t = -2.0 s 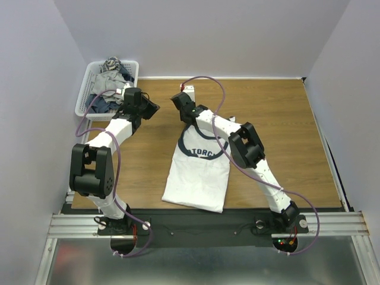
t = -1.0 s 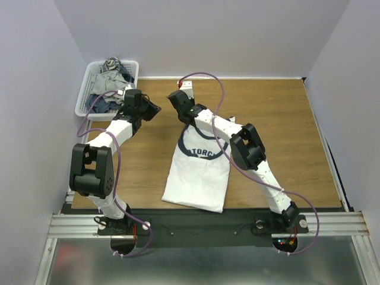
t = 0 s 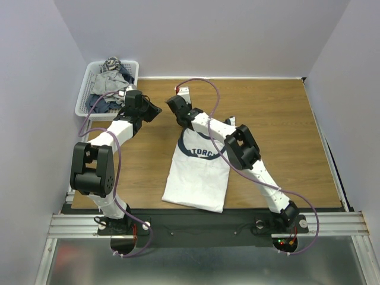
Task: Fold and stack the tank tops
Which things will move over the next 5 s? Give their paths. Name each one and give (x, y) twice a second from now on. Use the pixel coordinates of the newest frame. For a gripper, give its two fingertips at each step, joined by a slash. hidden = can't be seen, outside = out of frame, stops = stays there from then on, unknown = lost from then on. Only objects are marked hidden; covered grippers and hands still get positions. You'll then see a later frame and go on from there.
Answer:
white tank top with navy trim: (199, 165) (200, 164) (200, 158) (197, 154) (197, 154) (197, 154) (198, 153) (202, 149) stops
robot's left gripper: (160, 110)/(161, 110) (161, 112)/(162, 111) (170, 136)/(171, 136) (171, 140)/(173, 138) (171, 154)/(173, 152) (163, 158)/(169, 152) (163, 175)/(170, 170) (167, 176)/(175, 171) (166, 183)/(176, 177) (175, 190)/(187, 184) (180, 194)/(188, 189)
robot's right gripper: (184, 114)/(189, 113) (187, 111)/(187, 111) (185, 108)/(185, 108) (176, 107)/(176, 107) (176, 103)/(180, 105) (186, 93)/(193, 97) (213, 152)/(220, 154) (220, 147)/(225, 149) (229, 153)/(240, 156) (238, 175)/(247, 179) (238, 181)/(246, 185)

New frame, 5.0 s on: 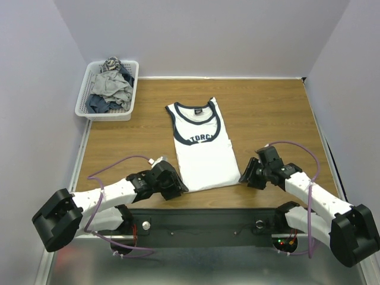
white tank top with navy trim: (203, 147) (203, 147) (203, 147) (200, 159) (199, 157) (197, 146) (196, 135) (194, 132) (193, 129) (191, 126) (191, 125)
robot's left gripper: (180, 194)/(188, 189) (183, 191)/(188, 187) (185, 190)/(185, 190) (191, 202)/(191, 202) (199, 194)/(199, 194) (184, 160)/(184, 160) (172, 129)/(172, 129) (167, 115)/(167, 115) (158, 107)/(164, 102) (174, 106)/(174, 106) (172, 101)/(172, 101)
robot's right gripper: (238, 181)/(246, 185) (236, 181)/(243, 186) (237, 181)/(237, 181) (233, 188)/(233, 188) (234, 162)/(234, 162) (222, 139)/(222, 139) (210, 109)/(210, 109) (199, 101)/(200, 101) (198, 99)/(208, 101) (193, 101)/(198, 101) (194, 93)/(202, 93)

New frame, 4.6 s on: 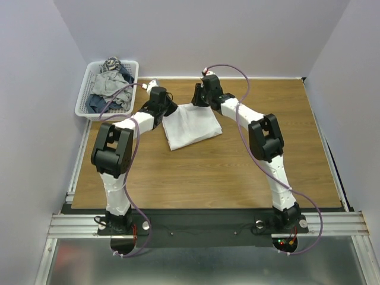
white tank top with navy trim: (191, 125) (191, 125) (191, 125) (191, 125) (195, 121) (198, 120) (198, 120) (198, 120) (213, 114) (232, 106) (256, 100)
robot's left gripper: (176, 105)/(176, 105) (170, 99)/(170, 99) (162, 96)/(164, 95) (175, 106)/(175, 106) (166, 109)/(166, 109) (168, 111)/(168, 111) (176, 90)/(178, 90) (192, 116)/(194, 116) (198, 119)/(200, 118) (192, 104)/(196, 104) (181, 127)/(186, 127)
robot's right gripper: (193, 100)/(197, 100) (194, 89)/(203, 90) (200, 96)/(207, 97) (196, 108)/(202, 109) (206, 106)/(212, 108) (205, 99)/(217, 102) (218, 122)/(230, 128) (213, 126)/(221, 133) (222, 121)/(224, 122) (252, 101)/(253, 101) (280, 99)/(281, 99)

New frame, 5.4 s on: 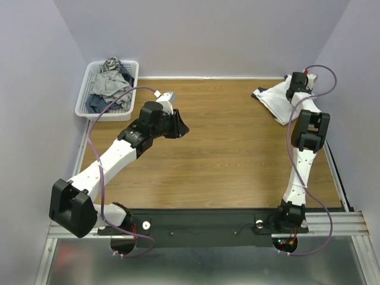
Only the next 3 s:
robot's left gripper: (184, 130)/(189, 130) (184, 130)/(189, 130) (184, 131)/(189, 131) (184, 131)/(188, 131) (181, 130)/(185, 130) (179, 126)/(183, 126) (178, 124)/(183, 123)
robot's right gripper: (305, 105)/(306, 105) (298, 108)/(299, 109) (292, 103)/(293, 105) (288, 100)/(292, 112) (285, 106)/(293, 121) (277, 112)/(287, 125) (235, 120)/(252, 127)

